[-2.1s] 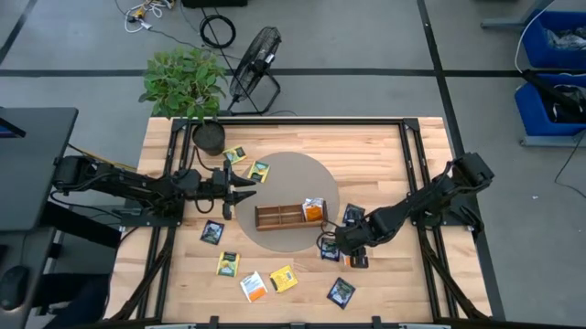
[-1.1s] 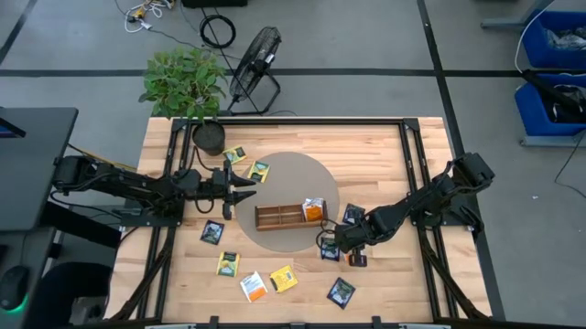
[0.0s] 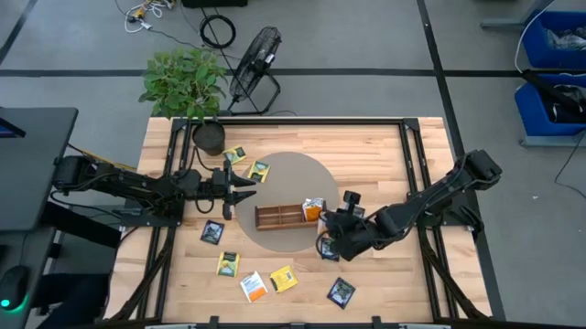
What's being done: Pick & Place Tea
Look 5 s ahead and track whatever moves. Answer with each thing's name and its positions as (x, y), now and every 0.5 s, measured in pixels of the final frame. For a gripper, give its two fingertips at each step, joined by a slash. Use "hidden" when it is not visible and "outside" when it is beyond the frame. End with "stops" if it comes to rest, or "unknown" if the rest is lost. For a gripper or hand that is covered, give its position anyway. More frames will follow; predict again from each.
white and orange tea packet: (329, 218) (320, 214) (315, 211) stops
robot's left gripper: (257, 184)/(257, 192) (257, 184)/(257, 192) (257, 184)/(257, 193) (257, 185)/(257, 193) (257, 185)/(257, 193) (257, 185)/(257, 193) (257, 185)/(257, 193) (257, 185)/(257, 193) (257, 197)/(255, 205) (252, 222)/(249, 230) (245, 241)/(242, 248)
robot's right gripper: (324, 213)/(324, 213) (312, 206)/(312, 206) (307, 204)/(307, 204) (310, 204)/(310, 204) (310, 205)/(310, 205) (309, 209)/(309, 208) (308, 216)/(309, 208) (307, 211)/(310, 201) (310, 212)/(314, 201) (332, 210)/(334, 199) (341, 203)/(344, 192)

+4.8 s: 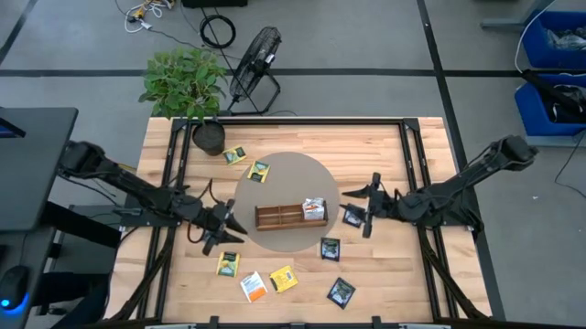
white and orange tea packet: (254, 287) (254, 287) (254, 287) (253, 287) (254, 288) (253, 286) (257, 275) (269, 257) (281, 238) (284, 231) (284, 227)
robot's left gripper: (247, 234)/(244, 241) (244, 249)/(242, 256) (249, 268)/(249, 274) (250, 278)/(251, 285) (250, 278)/(250, 281) (251, 277)/(251, 278) (254, 273)/(254, 273) (267, 250)/(267, 250) (280, 228)/(280, 228) (282, 222)/(282, 223) (282, 220)/(282, 220)
robot's right gripper: (340, 205)/(342, 193) (341, 203)/(344, 192) (341, 206)/(344, 195) (342, 207)/(344, 196) (342, 207)/(344, 196) (342, 207)/(344, 196) (341, 208)/(343, 198) (339, 213)/(339, 204) (332, 223)/(331, 212) (305, 223)/(305, 213) (290, 227)/(290, 216)

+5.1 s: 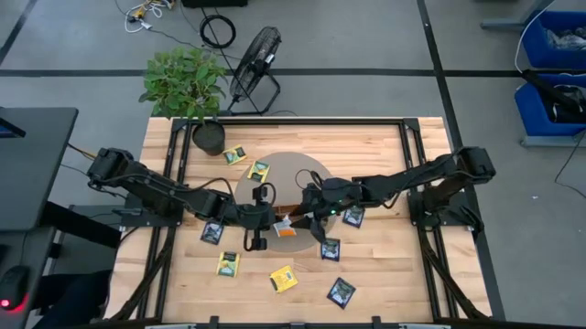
white and orange tea packet: (285, 226) (287, 223) (287, 222) (288, 221) (289, 223) (290, 221) (305, 218) (314, 215) stops
robot's left gripper: (282, 219)/(282, 219) (283, 217)/(283, 217) (284, 216)/(284, 216) (286, 215)/(286, 216) (288, 221)/(288, 223) (282, 236)/(282, 240) (260, 235)/(259, 238) (244, 229)/(242, 232) (237, 224)/(236, 228) stops
robot's right gripper: (290, 226)/(290, 215) (287, 223)/(287, 213) (287, 219)/(288, 210) (288, 218)/(289, 214) (289, 215)/(289, 215) (292, 219)/(292, 219) (307, 218)/(307, 218) (320, 211)/(320, 211) stops

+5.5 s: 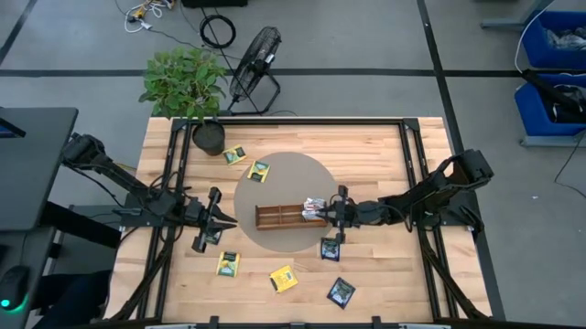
robot's left gripper: (237, 222)/(236, 226) (238, 223)/(237, 226) (238, 223)/(237, 227) (238, 224)/(237, 227) (239, 223)/(238, 227) (239, 223)/(238, 226) (240, 221)/(240, 224) (247, 192)/(247, 196) (239, 181)/(240, 184) (240, 173)/(242, 180) (244, 170)/(247, 180)

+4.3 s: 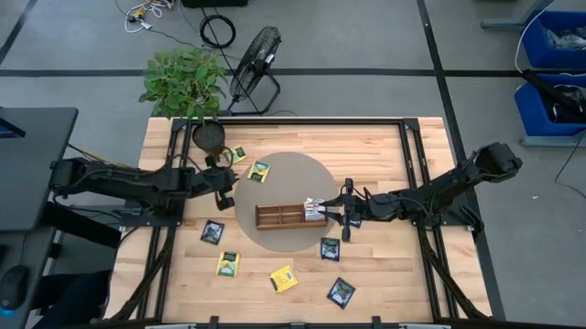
robot's left gripper: (238, 175)/(239, 178) (244, 168)/(247, 179) (247, 172)/(249, 183) (250, 172)/(251, 182) (251, 180)/(252, 190) (253, 176)/(252, 187) (252, 179)/(251, 188) (252, 180)/(252, 187) (252, 185)/(252, 185) (253, 184)/(253, 184) (252, 180)/(251, 184)

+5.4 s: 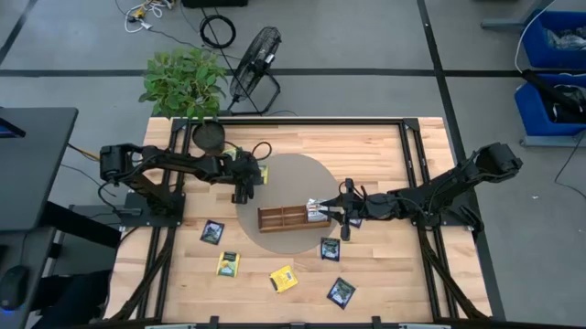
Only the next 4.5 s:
yellow and green tea packet: (259, 175) (259, 175) (264, 174) (261, 171) (261, 171) (263, 173) (265, 173) (268, 173) (274, 175) (277, 176)
robot's left gripper: (253, 173)/(252, 186) (255, 173)/(254, 185) (255, 179)/(254, 187) (254, 183)/(254, 183) (255, 180)/(255, 180) (257, 177)/(257, 177) (263, 173)/(263, 173) (265, 173)/(265, 173) (270, 176)/(270, 176) (271, 175)/(271, 175)
robot's right gripper: (319, 211)/(320, 204) (319, 211)/(320, 204) (319, 210)/(320, 204) (319, 211)/(320, 204) (319, 211)/(320, 204) (313, 198)/(314, 192) (298, 188)/(299, 178) (286, 184)/(288, 172) (283, 181)/(284, 169) (283, 180)/(284, 170)

